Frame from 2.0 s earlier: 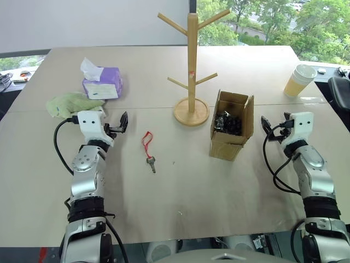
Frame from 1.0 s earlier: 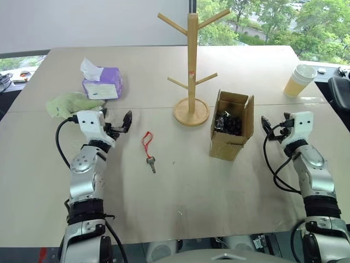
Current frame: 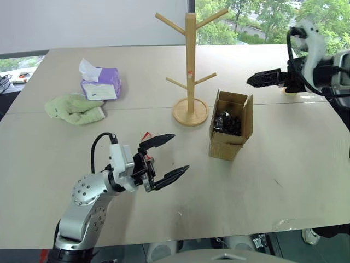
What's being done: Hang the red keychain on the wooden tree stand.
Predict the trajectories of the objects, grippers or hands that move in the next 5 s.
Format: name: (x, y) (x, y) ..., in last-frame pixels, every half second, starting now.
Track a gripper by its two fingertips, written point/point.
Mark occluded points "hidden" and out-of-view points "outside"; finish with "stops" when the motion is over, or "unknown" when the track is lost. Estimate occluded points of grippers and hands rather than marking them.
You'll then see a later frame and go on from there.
open cardboard box: (231, 125) (231, 125) (231, 125) (231, 125) (230, 125) (254, 81) (280, 81) (291, 92) (316, 104) (317, 106) (319, 108)
right gripper: (247, 82)/(252, 84) (235, 96)/(240, 99) (236, 108)/(242, 110) (235, 115)/(241, 117) (235, 117)/(240, 118) (265, 77)/(269, 79) (291, 79)/(295, 81) (302, 89)/(306, 91) (331, 102)/(335, 104) outside outside

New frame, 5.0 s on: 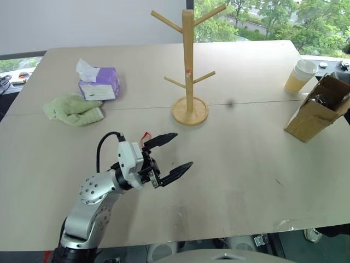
red keychain with key: (149, 152) (151, 151) (153, 151) (153, 151) (153, 151) (153, 151) (153, 150) (152, 147) (164, 113) (180, 89) (189, 80)
left gripper: (178, 134)/(194, 162) (163, 132)/(181, 148) (144, 130)/(166, 132) (138, 138)/(161, 136) (137, 144)/(160, 142) (142, 146)/(156, 144) (148, 144)/(151, 143) (149, 141)/(152, 141) (162, 112)/(165, 113) (178, 88)/(180, 89) (186, 78)/(189, 79)
right gripper: outside (304, 97)/(311, 91) (264, 167)/(267, 142) (255, 188)/(257, 158) (254, 188)/(256, 157) (255, 188)/(258, 158) (255, 184)/(258, 153) (255, 175)/(259, 145) (259, 128)/(265, 97) (259, 122)/(262, 94) (257, 121)/(261, 92)

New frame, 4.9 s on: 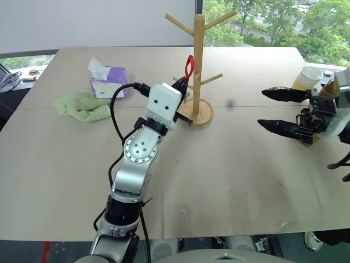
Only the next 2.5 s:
red keychain with key: (188, 78) (192, 86) (193, 93) (195, 88) (198, 91) (197, 96)
left gripper: (185, 77)/(188, 78) (190, 81)/(192, 82) (191, 85)/(194, 86) (194, 81)/(197, 82) (187, 77)/(203, 85) (178, 83)/(204, 95)

